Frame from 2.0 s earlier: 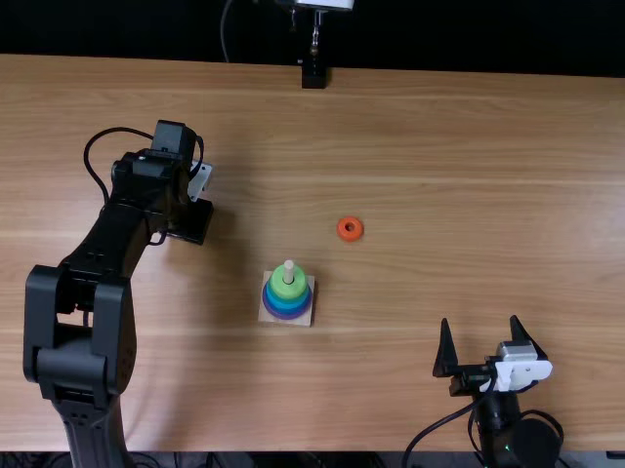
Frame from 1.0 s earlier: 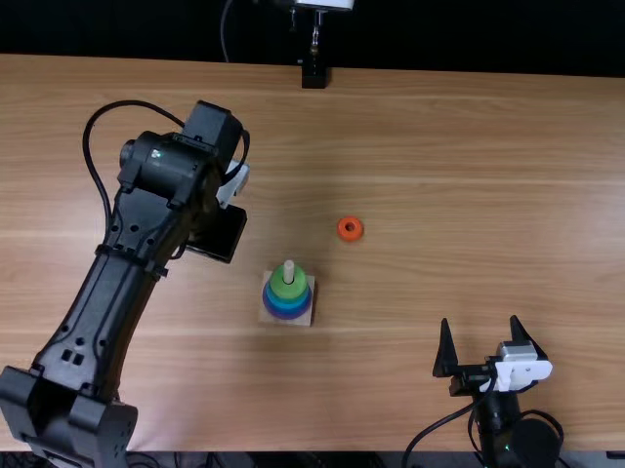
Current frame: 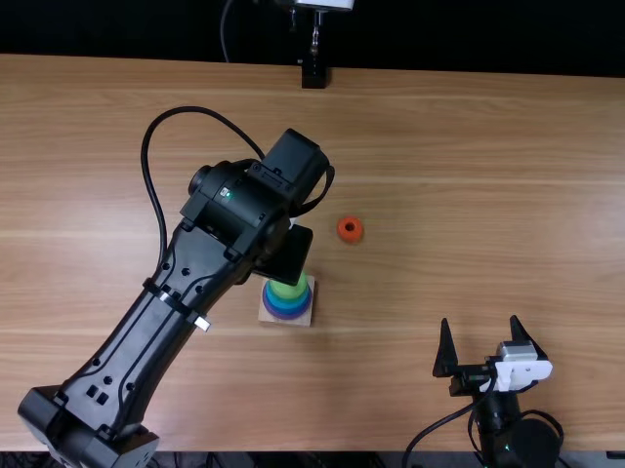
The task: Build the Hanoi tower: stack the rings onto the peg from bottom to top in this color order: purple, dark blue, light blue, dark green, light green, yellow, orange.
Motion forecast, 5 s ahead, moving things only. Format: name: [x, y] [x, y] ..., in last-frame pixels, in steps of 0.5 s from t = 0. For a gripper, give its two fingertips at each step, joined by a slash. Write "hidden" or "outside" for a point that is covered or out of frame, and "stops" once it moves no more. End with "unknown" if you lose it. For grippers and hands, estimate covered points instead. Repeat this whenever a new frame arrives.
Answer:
robot's left gripper: [255, 253]/[290, 264] [267, 256]/[302, 267] [271, 259]/[305, 270] [272, 260]/[306, 272] [277, 239]/[326, 254] [199, 168]/[266, 173] [86, 208]/[158, 200] [79, 283]/[149, 284] [92, 300]/[160, 305] [104, 313]/[168, 317] [105, 310]/[169, 316]

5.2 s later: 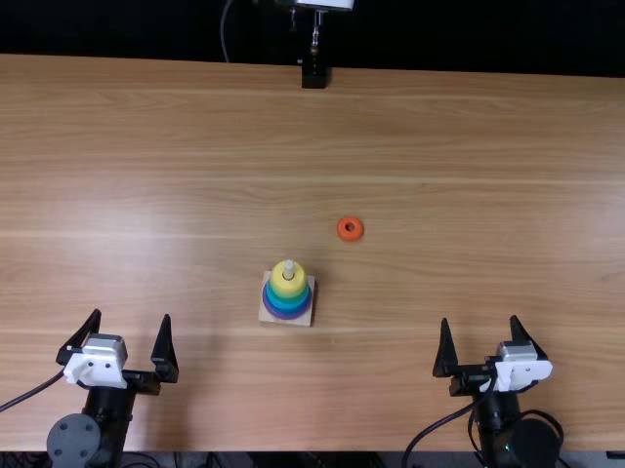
robot's right gripper: [445, 319]/[511, 315] [445, 319]/[511, 315] [445, 319]/[511, 315] [469, 312]/[545, 306] [457, 260]/[536, 247] [362, 222]/[423, 198] [336, 197]/[390, 177] [332, 218]/[382, 199] [321, 228]/[369, 208] [319, 233]/[367, 213] [328, 231]/[357, 219]

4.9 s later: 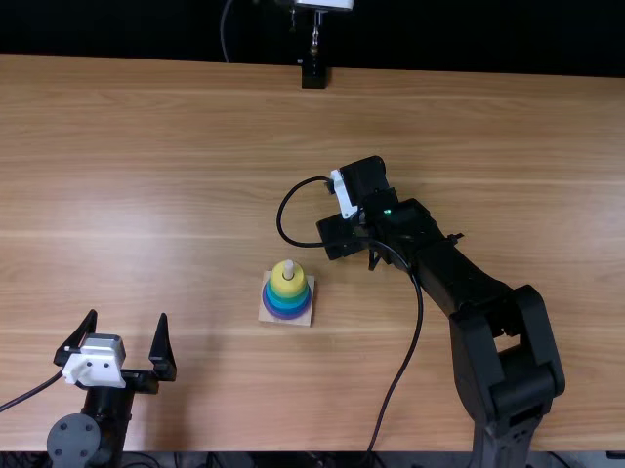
robot's right gripper: [323, 233]/[361, 217] [333, 230]/[356, 222] [345, 233]/[370, 224] [322, 236]/[350, 222] [290, 257]/[317, 240] [274, 271]/[300, 253] [275, 275]/[301, 257] [275, 274]/[301, 255] stops

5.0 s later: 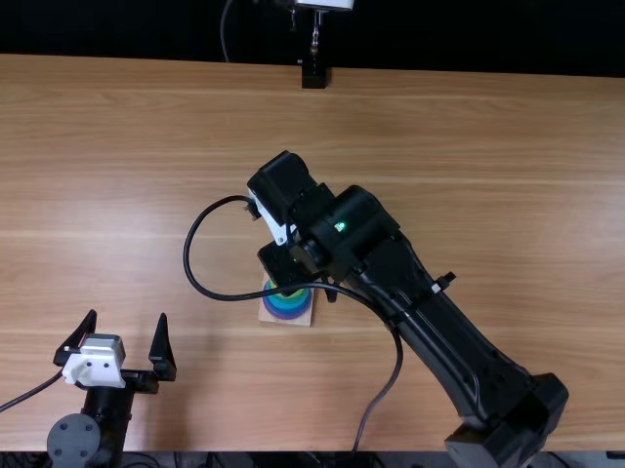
robot's right gripper: [273, 270]/[299, 252] [277, 266]/[302, 250] [277, 266]/[302, 250] [277, 266]/[302, 250] [276, 267]/[301, 250] [273, 270]/[299, 253] [271, 272]/[296, 254] [266, 278]/[300, 255] [237, 254]/[284, 223] [269, 157]/[330, 129] [434, 171]/[511, 158]

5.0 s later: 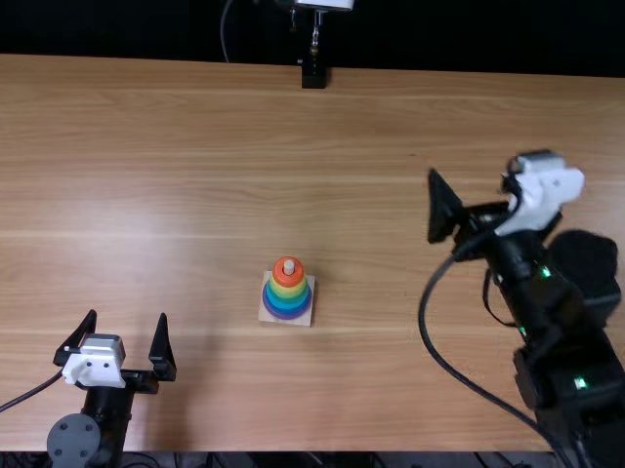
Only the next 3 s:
robot's right gripper: [434, 171]/[511, 158] [491, 282]/[575, 274] [479, 312]/[557, 307] [478, 309]/[553, 306] [449, 317]/[514, 315] stops

